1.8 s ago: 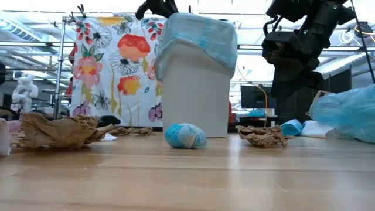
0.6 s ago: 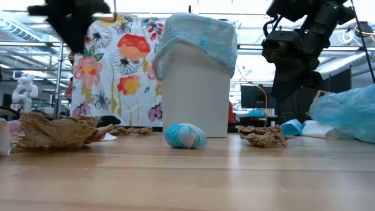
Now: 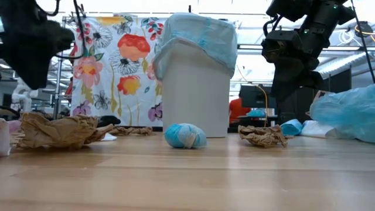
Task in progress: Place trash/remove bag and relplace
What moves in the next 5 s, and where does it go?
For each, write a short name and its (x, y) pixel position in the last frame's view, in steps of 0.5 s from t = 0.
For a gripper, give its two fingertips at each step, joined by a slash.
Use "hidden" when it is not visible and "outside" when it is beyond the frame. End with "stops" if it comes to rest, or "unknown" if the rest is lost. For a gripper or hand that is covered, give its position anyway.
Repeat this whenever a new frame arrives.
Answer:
blue and white wad: (185, 136) (185, 136) (185, 136) (185, 136) (185, 136) (185, 136) (186, 137) (167, 138) (129, 96) (124, 47) hidden
robot's left gripper: (36, 90)/(43, 88) (28, 91)/(36, 91) (77, 85)/(83, 81) (111, 94)/(117, 90) (129, 100)/(143, 87) (170, 98)/(184, 81) (179, 125)/(189, 119) (175, 155)/(177, 154) (117, 94)/(117, 94) (120, 47)/(120, 47) (157, 30)/(157, 30)
robot's right gripper: (272, 97)/(277, 102) (263, 91)/(268, 97) stops

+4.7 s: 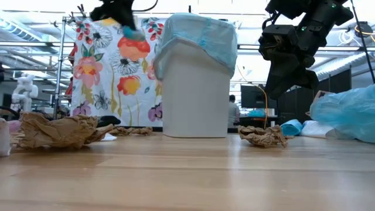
small crumpled brown paper: (264, 136) (264, 136) (264, 136) (264, 136) (264, 136) (264, 136) (264, 136) (264, 136) (243, 137) (238, 126) (225, 48)
robot's left gripper: (135, 34)/(135, 34) (167, 21)/(168, 21) (193, 24)/(194, 22) (190, 29)/(195, 24) (148, 29)/(153, 26) (119, 46)/(124, 43) (102, 71)/(105, 68) (104, 72)/(108, 67) (104, 72)/(108, 67) (106, 71)/(110, 66) (119, 65)/(124, 58)
robot's right gripper: (266, 92)/(271, 98) (264, 93)/(270, 98) (264, 93)/(270, 98) (264, 93)/(270, 98) (264, 93)/(270, 98) (255, 81)/(261, 88) (255, 79)/(258, 87) (259, 116)/(262, 122) (239, 144)/(248, 149) (225, 138)/(225, 138) (235, 52)/(235, 52)

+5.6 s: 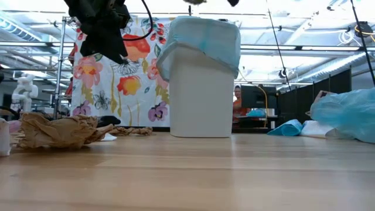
robot's left gripper: (121, 64)/(125, 57) (121, 64)/(125, 57) (120, 65)/(124, 59) (121, 74)/(125, 69) (121, 76)/(125, 71) (120, 75)/(125, 70) (118, 74)/(123, 68) stops
robot's right gripper: (191, 0)/(191, 0) (196, 27)/(200, 30) (210, 24)/(218, 29) (280, 17)/(288, 25) outside outside outside outside outside outside (355, 134)/(355, 135)

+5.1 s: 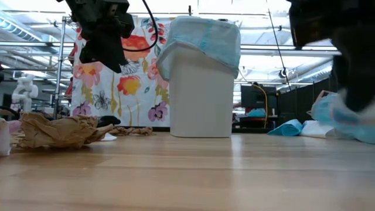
whitish blue wad: (355, 109) (268, 23) hidden hidden hidden hidden hidden hidden hidden hidden hidden
flat crumpled brown paper: (131, 131) (131, 131) (131, 131) (131, 131) (131, 131) (131, 131) (131, 131) (131, 131) (131, 131) (131, 131) (122, 124)
robot's left gripper: (118, 73)/(123, 66) (134, 65)/(139, 57) (141, 62)/(147, 54) (140, 64)/(147, 57) (136, 66)/(144, 59) (98, 79)/(107, 76) (88, 84)/(99, 82) (100, 97)/(110, 96) (112, 106)/(121, 105) (126, 118)/(133, 117) (120, 137)/(122, 137)
robot's right gripper: (344, 114)/(344, 114) (262, 24)/(262, 26) outside (202, 27)/(204, 29) (209, 25)/(214, 30) (226, 29)/(231, 33) (230, 35)/(235, 39) (235, 39)/(239, 43) (249, 37)/(254, 40) (266, 34)/(271, 39) (266, 27)/(273, 34)

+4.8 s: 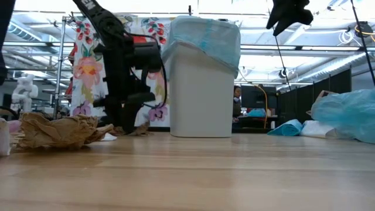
flat crumpled brown paper: (129, 130) (112, 116) (144, 71) (176, 26) hidden hidden hidden hidden hidden hidden hidden
white paper napkin: (105, 137) (105, 137) (105, 137) (105, 137) (105, 137) (105, 137) (105, 137) (105, 137) (105, 137) (105, 137) (122, 138)
robot's left gripper: (122, 134)/(128, 134) (107, 111)/(107, 111) (134, 23)/(134, 22) (175, 1)/(175, 1) (186, 16)/(191, 12) (146, 13)/(152, 9) (118, 22)/(125, 20) (81, 57)/(87, 57) (18, 94)/(20, 96) (15, 114)/(15, 114) (26, 136)/(26, 136)
robot's right gripper: (267, 29)/(273, 35) (265, 25)/(272, 33) (262, 19)/(265, 28) (256, 25)/(260, 33) (255, 29)/(258, 36) (255, 29)/(258, 36) (255, 29)/(258, 36) (255, 29)/(258, 36) (252, 26)/(255, 34) (249, 24)/(252, 32) (249, 25)/(253, 32)

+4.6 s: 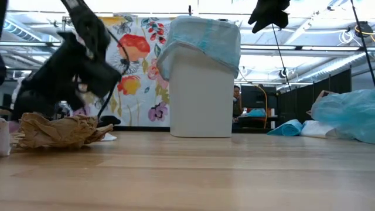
white bin with blue liner: (201, 76) (205, 76) (209, 77) stops
large crumpled brown paper: (61, 131) (65, 132) (68, 133) stops
white paper napkin: (105, 137) (126, 138) (146, 138) stops
pink wad: (14, 127) hidden hidden hidden hidden hidden hidden (135, 130) (135, 130) (135, 126) (135, 117)
robot's left gripper: (9, 118)/(9, 119) (62, 136)/(62, 136) (134, 81)/(134, 81) (78, 106)/(78, 106) (85, 134)/(85, 134) (119, 92)/(119, 92) (112, 74)/(114, 72) (108, 86)/(113, 79) (123, 104)/(125, 98) (135, 133)/(139, 131) (137, 120)/(138, 120)

